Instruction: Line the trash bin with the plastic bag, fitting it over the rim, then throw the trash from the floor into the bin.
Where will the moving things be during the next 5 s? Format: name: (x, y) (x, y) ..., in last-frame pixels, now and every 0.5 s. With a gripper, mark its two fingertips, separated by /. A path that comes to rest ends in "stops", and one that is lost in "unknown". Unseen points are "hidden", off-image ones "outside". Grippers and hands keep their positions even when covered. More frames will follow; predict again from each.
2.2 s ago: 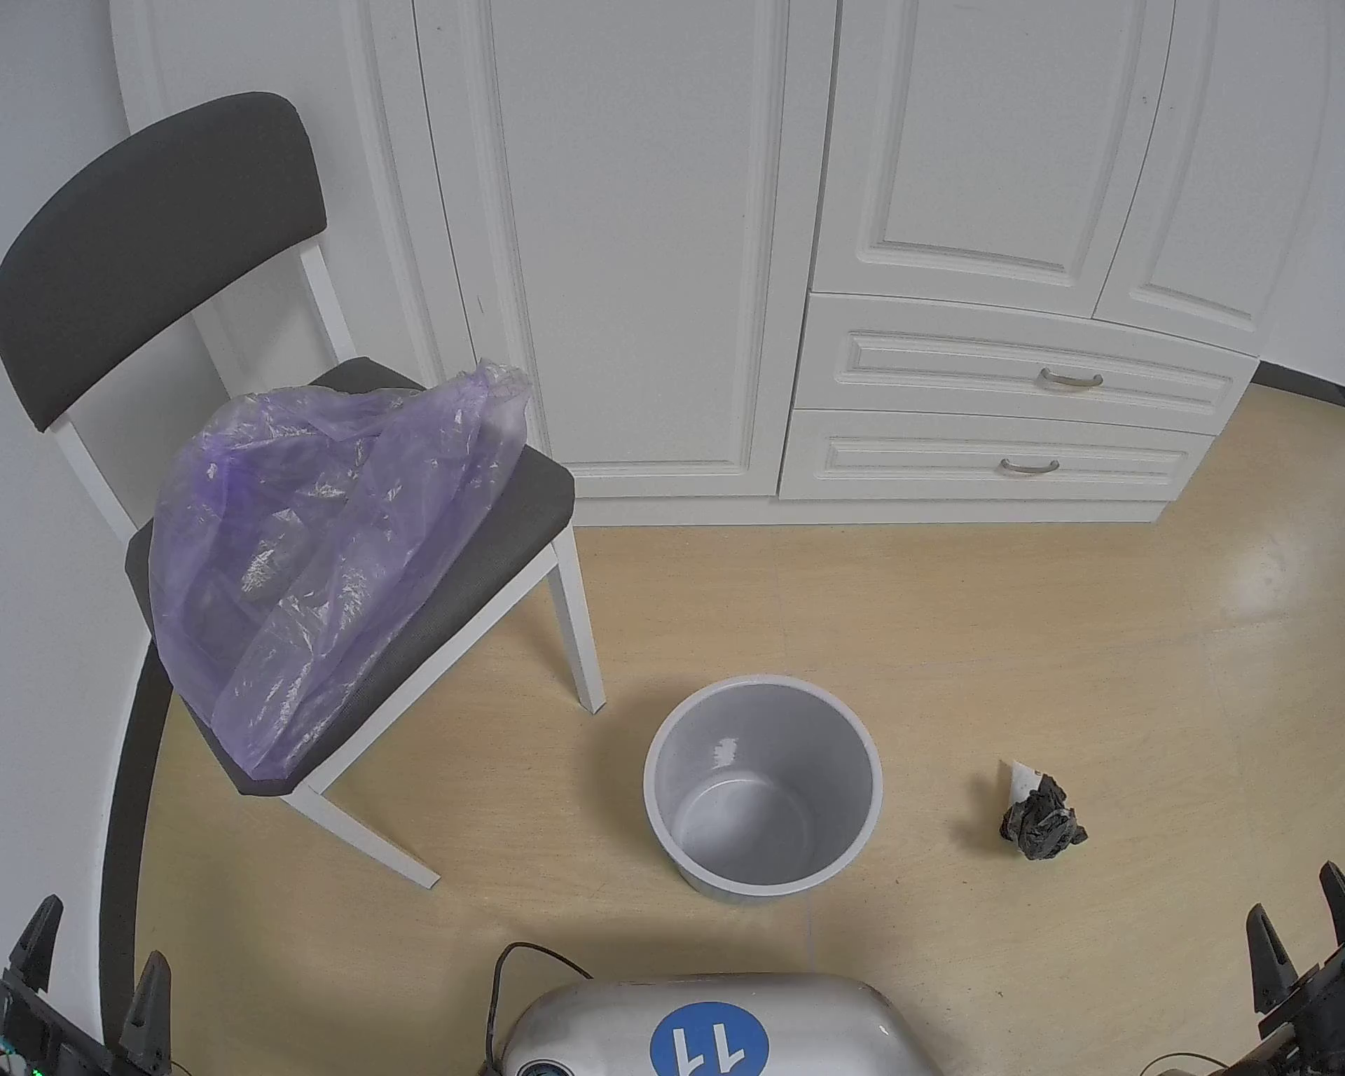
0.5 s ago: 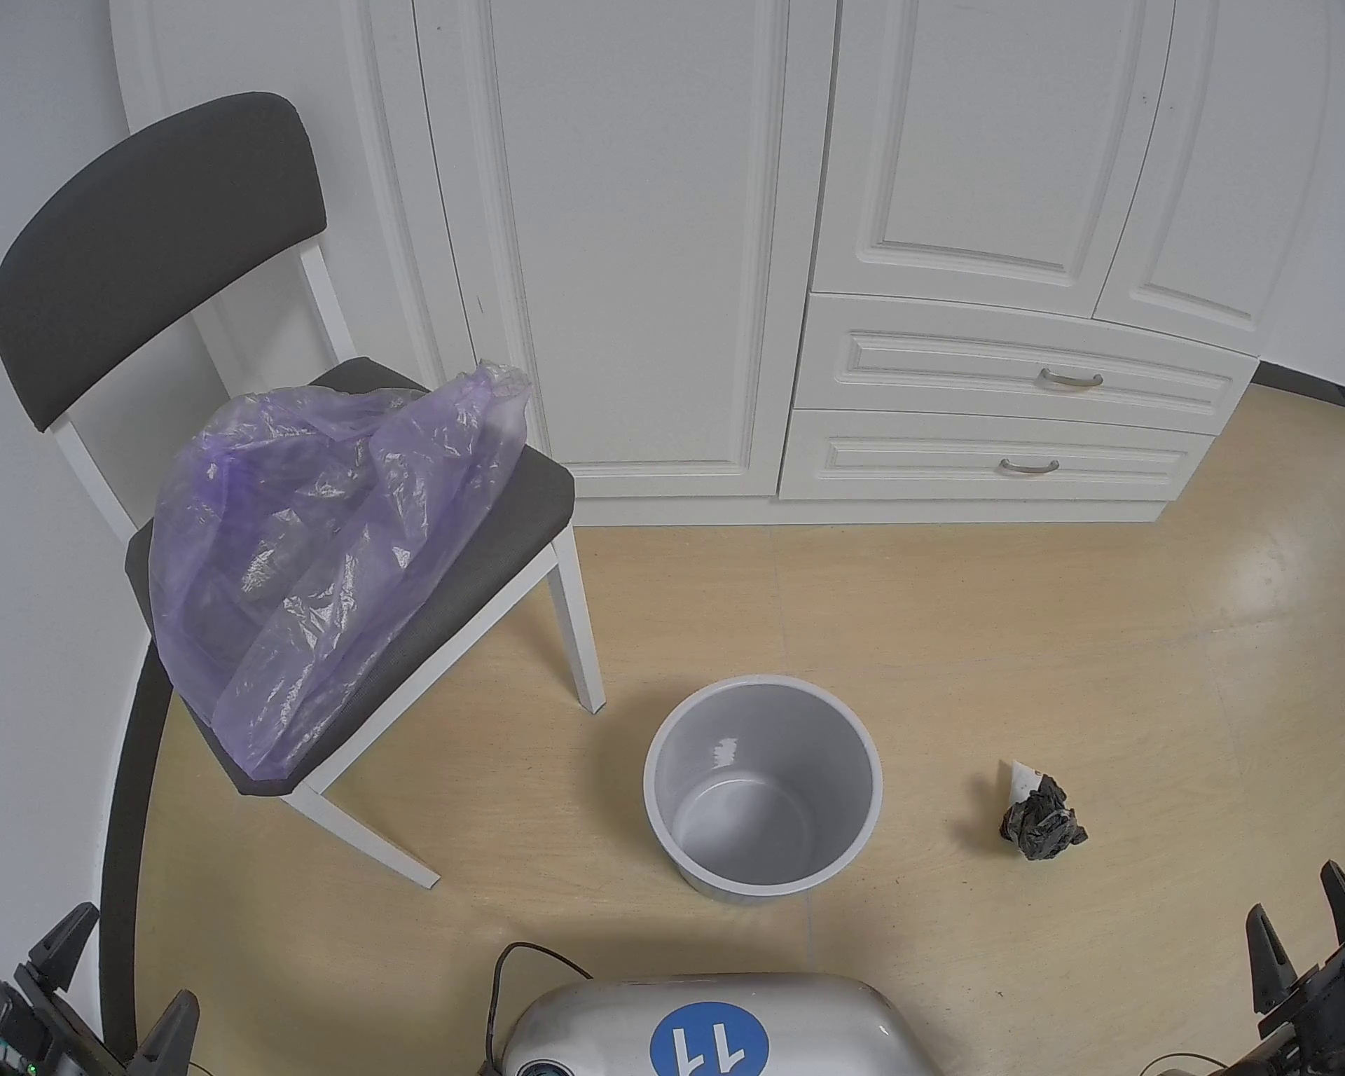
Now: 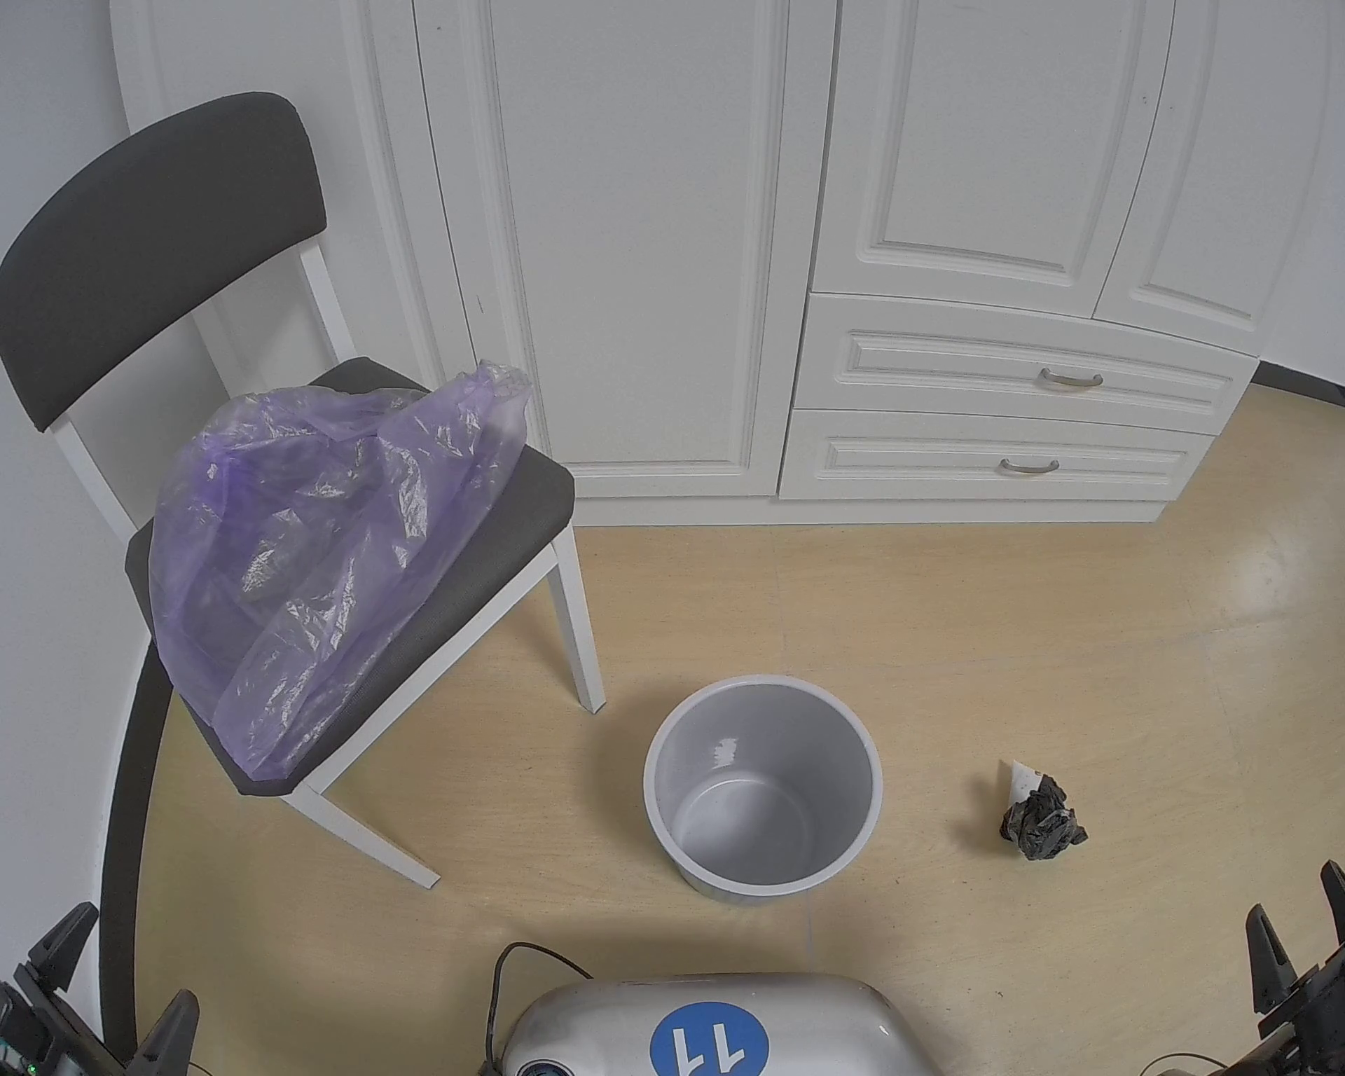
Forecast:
robot's left gripper: (99, 914)/(192, 997) (98, 914)/(192, 996) (98, 914)/(191, 996) (94, 908)/(192, 997) outside outside/(79, 557) (106, 547)/(200, 586) (130, 746)/(227, 817) (160, 745)/(263, 818) (164, 725)/(268, 784) (147, 715)/(251, 756)
robot's right gripper: (1256, 911)/(1325, 869) (1257, 910)/(1326, 869) (1257, 910)/(1326, 869) (1283, 891)/outside (1304, 860)/outside (1268, 716)/(1333, 677) (1235, 579)/(1303, 588) (1182, 606)/(1260, 610) (1146, 642)/(1229, 638) stops

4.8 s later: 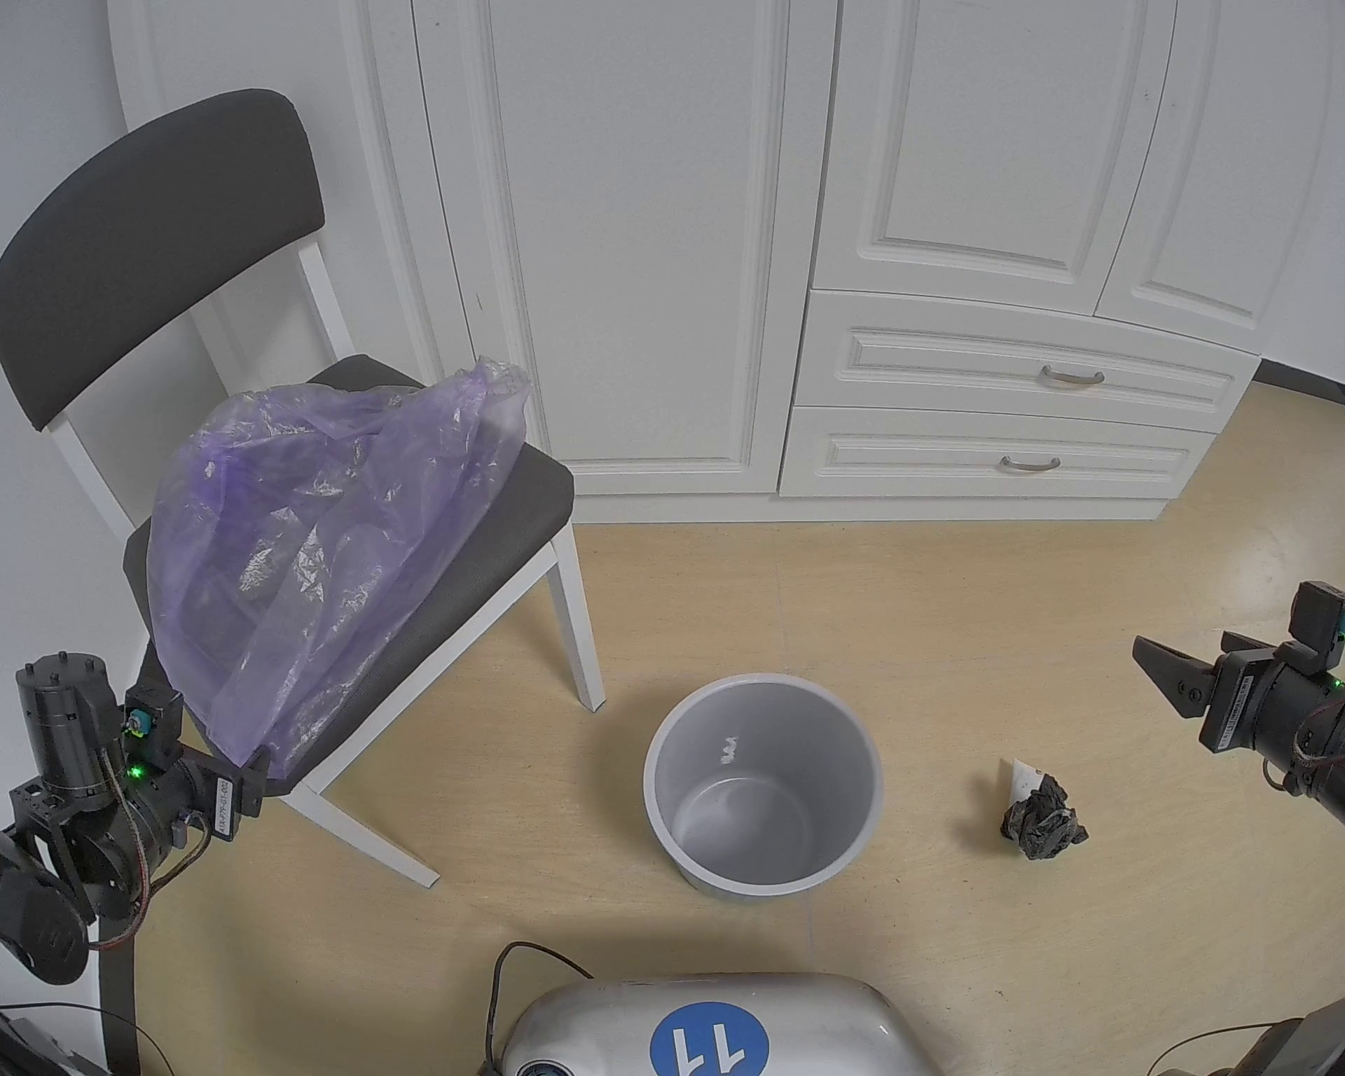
robot's left gripper: (159, 712)/(264, 757) (133, 703)/(238, 742) (166, 702)/(273, 736) (141, 704)/(247, 742) (139, 682)/(246, 712) (99, 650)/(200, 673) (149, 698)/(253, 745) (138, 673)/(244, 709) (148, 680)/(252, 709) (126, 657)/(232, 684) (142, 649)/(248, 682)

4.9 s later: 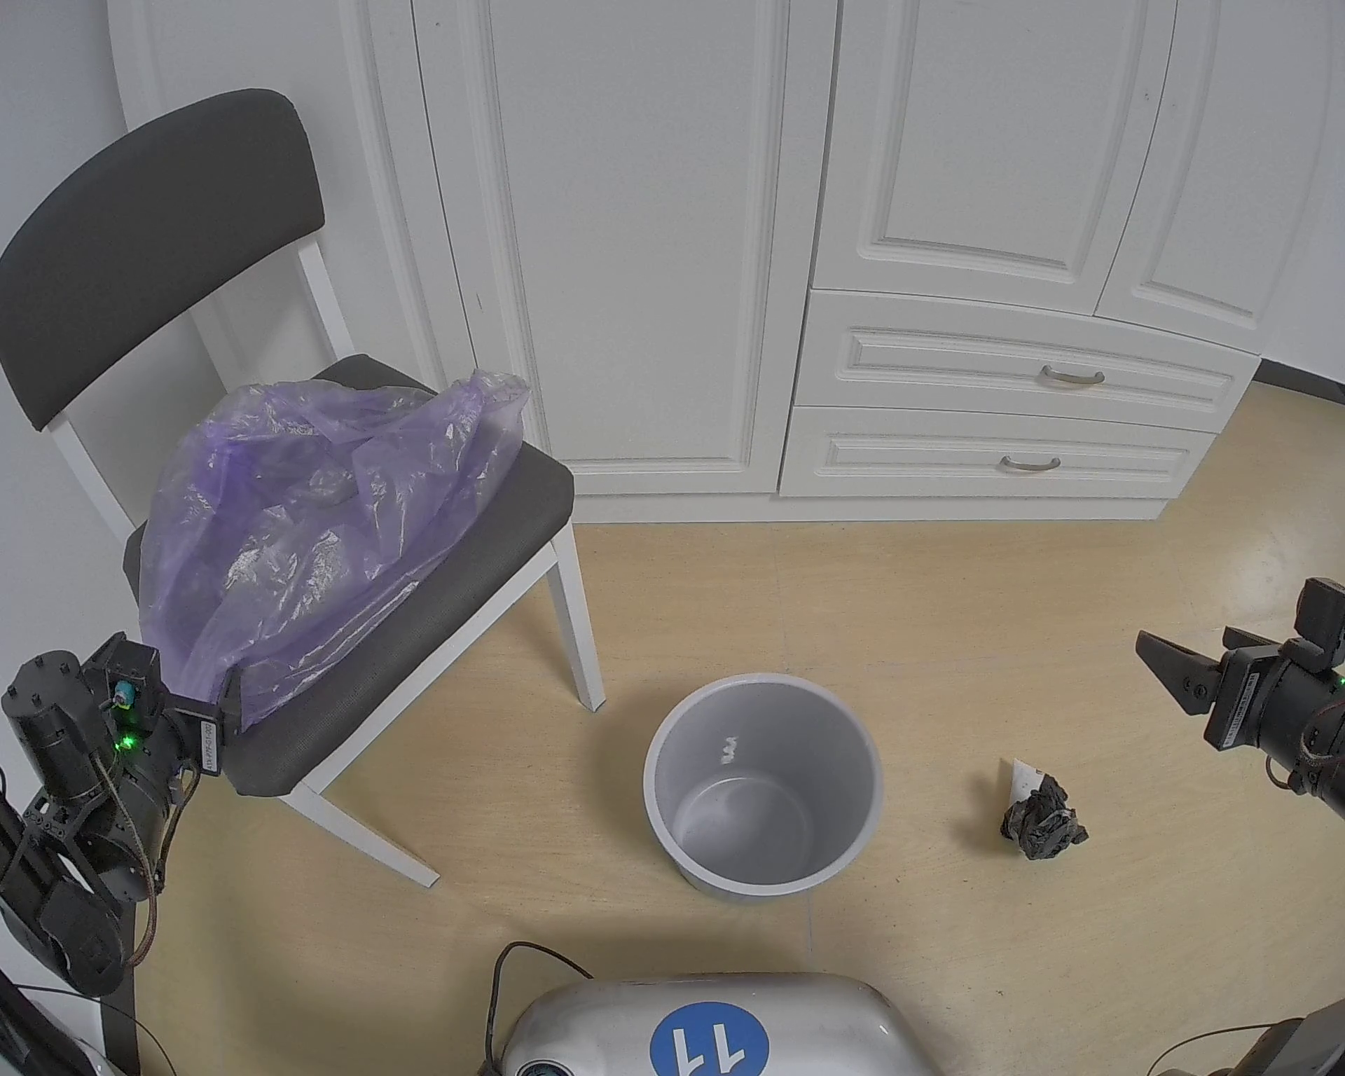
robot's left gripper: (127, 646)/(233, 674) (153, 662)/(253, 686) (115, 637)/(213, 657) (145, 644)/(240, 661) (102, 613)/(192, 620) (137, 629)/(232, 643) (131, 646)/(228, 668) (110, 656)/(207, 677) (100, 643)/(195, 658) (141, 658)/(153, 660) (175, 620)/(181, 622)

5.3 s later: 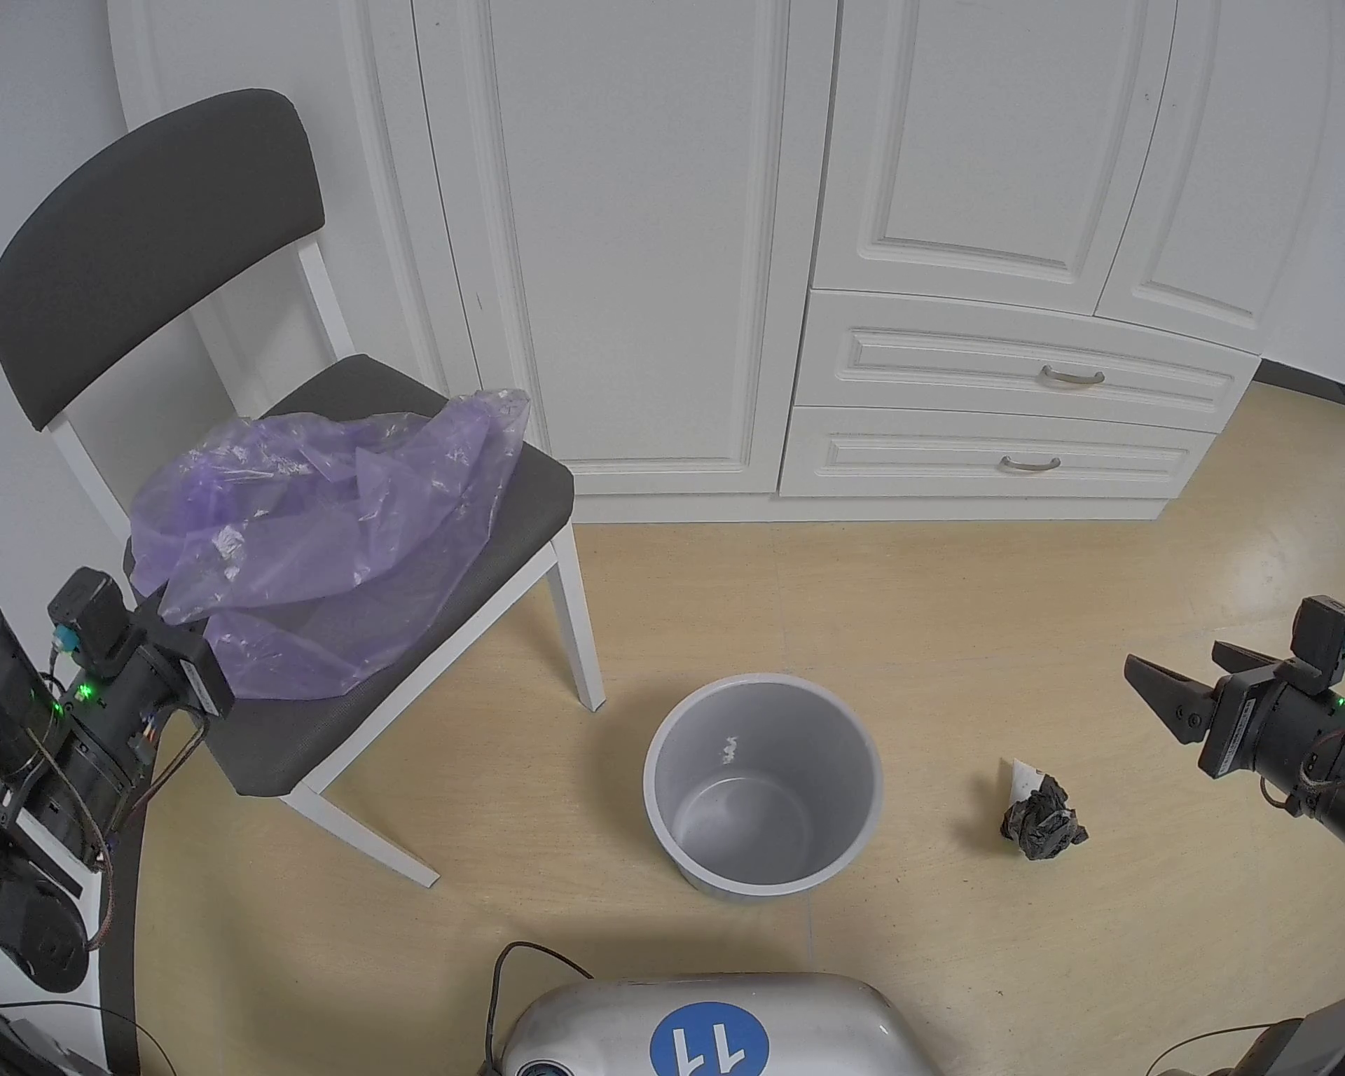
purple plastic bag: (332, 540) (372, 562) (419, 596) (487, 670) (504, 720) (479, 715) (498, 700) (508, 685) (501, 668) (494, 661) (501, 670)
robot's left gripper: (219, 563)/(225, 565) (198, 440)/(203, 441) (163, 398)/(167, 399) (202, 432)/(206, 435) (271, 483)/(276, 487) (302, 486)/(308, 491) (300, 479)/(306, 484) (290, 451)/(296, 454) (295, 418)/(301, 421) stops
robot's right gripper: (1133, 664)/(1216, 650) (1123, 695)/(1207, 663) (1114, 707)/(1196, 678) (1093, 725)/(1173, 694) (1109, 729)/(1183, 701) (1144, 686)/(1215, 654) (1163, 604)/(1243, 595) (1044, 520)/(1150, 527) (883, 801)/(987, 761) (803, 784)/(904, 760) (773, 812)/(871, 789)

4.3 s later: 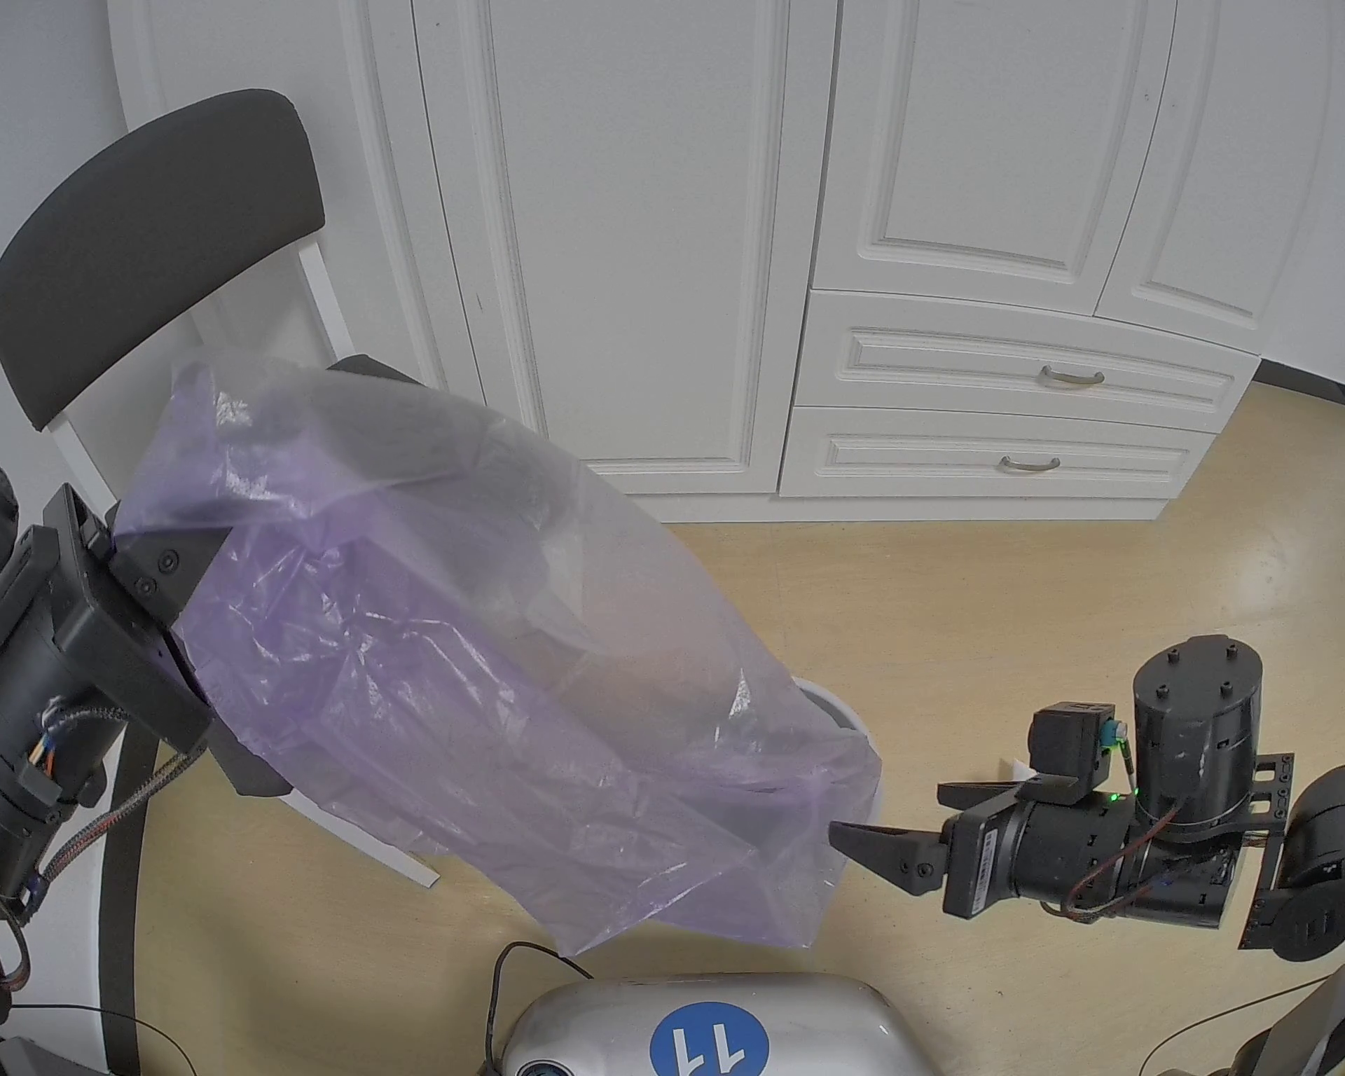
purple plastic bag: (492, 658) (498, 667) (505, 676) (520, 698) (589, 734) (704, 766) (799, 805) (799, 796) (794, 803) stops
robot's left gripper: (290, 413)/(296, 415) (296, 419)/(302, 422) (292, 422)/(297, 426) (296, 433)/(301, 438) (369, 513)/(376, 518) (479, 606)/(487, 610) (546, 706)/(554, 709) (517, 707)/(525, 710) (517, 697)/(525, 700) (519, 705)/(527, 709) (534, 714)/(542, 716)
robot's right gripper: (839, 832)/(942, 793) (778, 813)/(877, 789) (768, 778)/(864, 762) (812, 785)/(836, 780) (867, 743)/(872, 741) (964, 735)/(970, 733) (1018, 685)/(1024, 683) (1031, 691)/(1036, 689) (1029, 699)/(1034, 697) (1039, 732)/(1044, 729) (1027, 723)/(1032, 721)

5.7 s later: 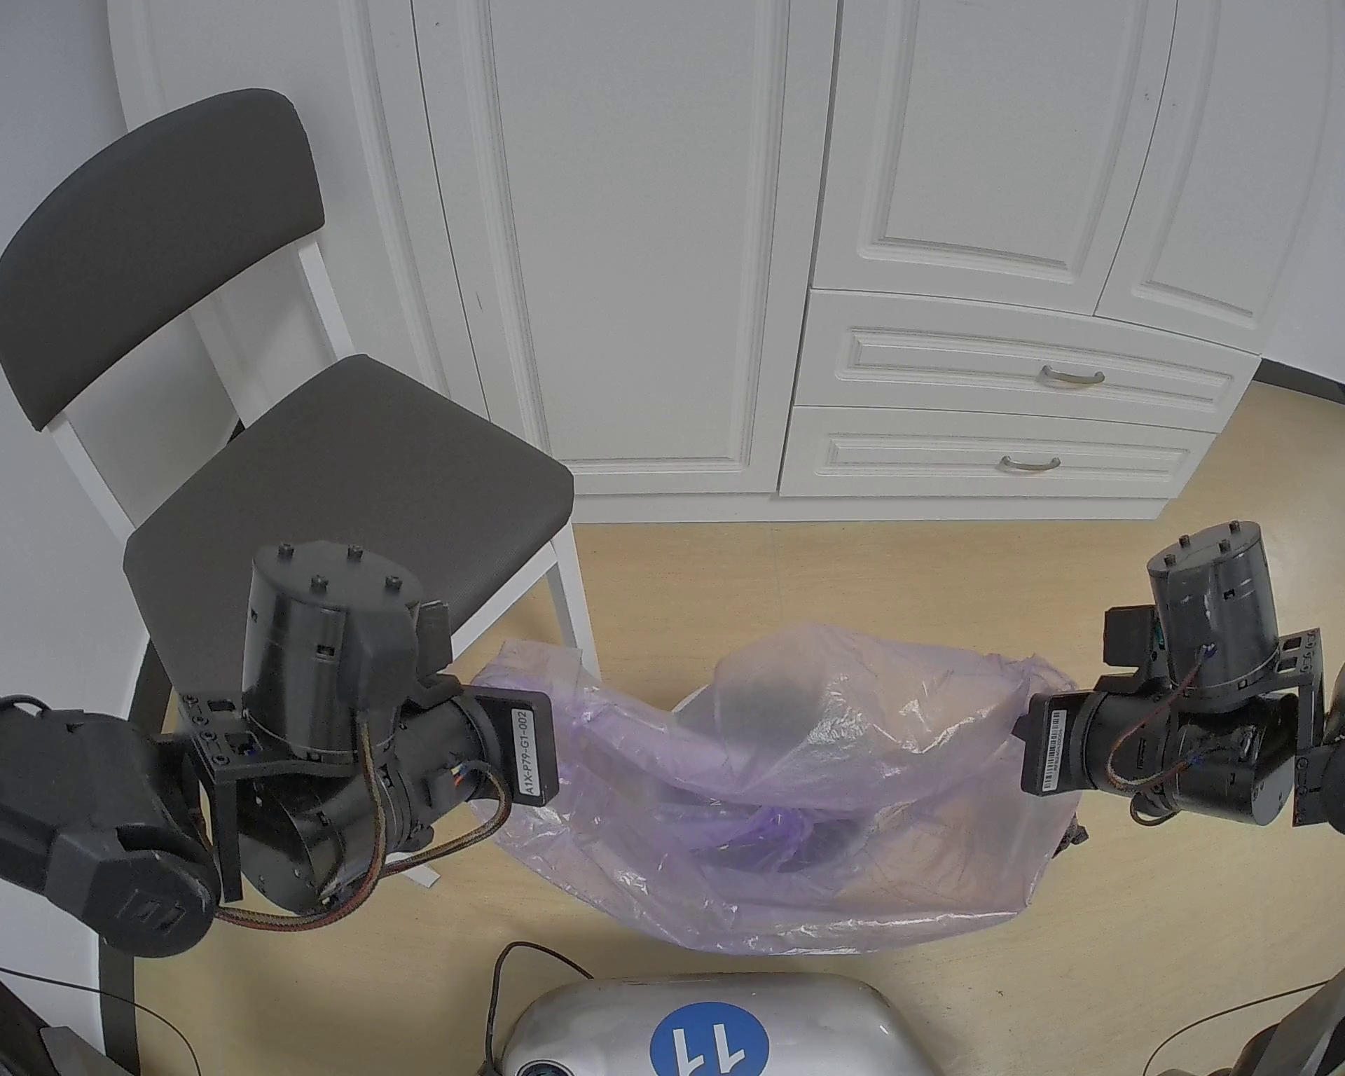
purple plastic bag: (782, 790) (769, 776) (759, 768) (757, 785) (752, 810) (772, 822) (817, 791) (839, 759) (840, 767) (837, 801) (826, 805)
robot's left gripper: (526, 697)/(534, 697) (511, 708)/(518, 709) (487, 701)/(494, 702) (492, 724)/(500, 726) (466, 726)/(472, 730) (467, 736)/(473, 740) (553, 687)/(559, 692) (695, 686)/(701, 691) (800, 694)/(806, 699) (791, 727)/(797, 731) (759, 673)/(764, 676)
robot's right gripper: (1014, 720)/(1020, 720) (1014, 738)/(1020, 737) (1041, 768)/(1047, 766) (1060, 781)/(1065, 778) (1092, 798)/(1097, 794) (1103, 793)/(1107, 789) (1084, 749)/(1088, 743) (975, 652)/(979, 647) (870, 724)/(874, 719) (867, 771)/(871, 767) (858, 740)/(862, 737)

